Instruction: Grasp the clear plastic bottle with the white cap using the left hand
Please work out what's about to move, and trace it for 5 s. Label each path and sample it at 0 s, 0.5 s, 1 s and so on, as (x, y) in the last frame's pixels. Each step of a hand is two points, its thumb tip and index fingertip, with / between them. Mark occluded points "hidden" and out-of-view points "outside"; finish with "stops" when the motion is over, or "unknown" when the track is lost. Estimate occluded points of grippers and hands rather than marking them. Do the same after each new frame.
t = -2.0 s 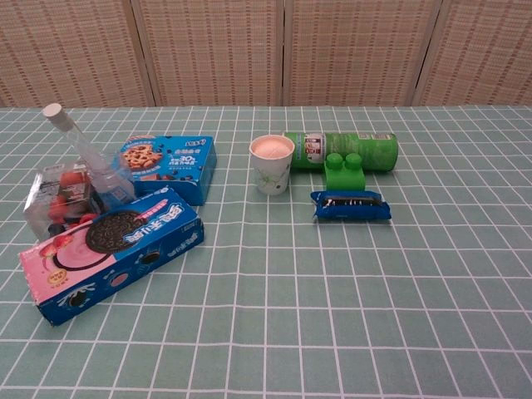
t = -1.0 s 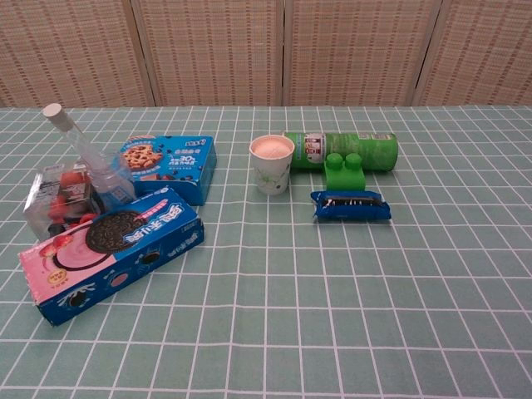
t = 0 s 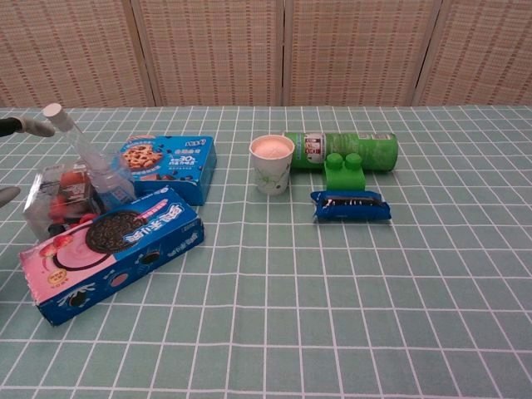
clear plastic tube with white cap: (86, 155) (96, 154) (105, 153) (106, 153) (106, 153) (106, 153) (108, 154) (109, 154) (107, 152) (106, 146) (97, 121)
five-fingered robot hand: (19, 190)/(53, 132) (54, 192)/(88, 133) (76, 187)/(109, 130) (96, 171)/(118, 110) (114, 152)/(123, 109) (127, 149)/(126, 122) (132, 151)/(125, 131) (132, 149)/(124, 135) (127, 141)/(122, 136) (126, 135)/(119, 132) (117, 110)/(108, 105)

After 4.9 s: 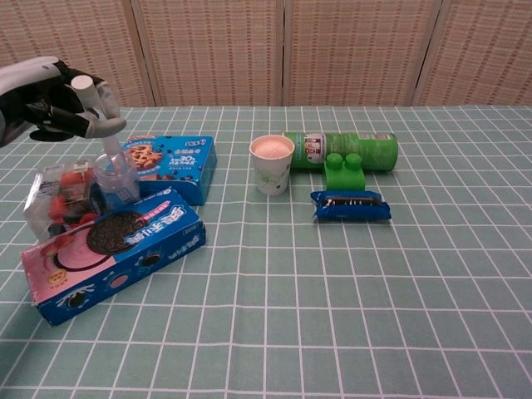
clear plastic tube with white cap: (104, 131) (67, 85) (19, 81) (12, 89) (4, 88) (3, 128) (14, 117) hidden (19, 115) (29, 86) (43, 80)
five-fingered robot hand: (125, 122)/(116, 117) (86, 62)/(76, 55) (23, 32)/(13, 24) outside outside outside outside outside outside (32, 31)/(21, 24) (48, 36)/(37, 29)

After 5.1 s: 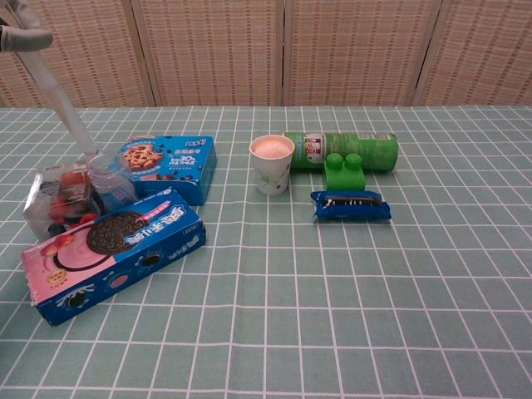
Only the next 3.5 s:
clear plastic tube with white cap: (46, 81) (53, 92) (59, 105) (74, 127) (87, 141) (88, 147) (85, 154) (84, 155)
five-fingered robot hand: (52, 37)/(41, 31) (60, 52)/(49, 46) (68, 74)/(59, 69) (86, 99)/(79, 94) (102, 117)/(94, 112) (103, 127)/(96, 124) (100, 147)/(100, 118) (72, 151)/(76, 110)

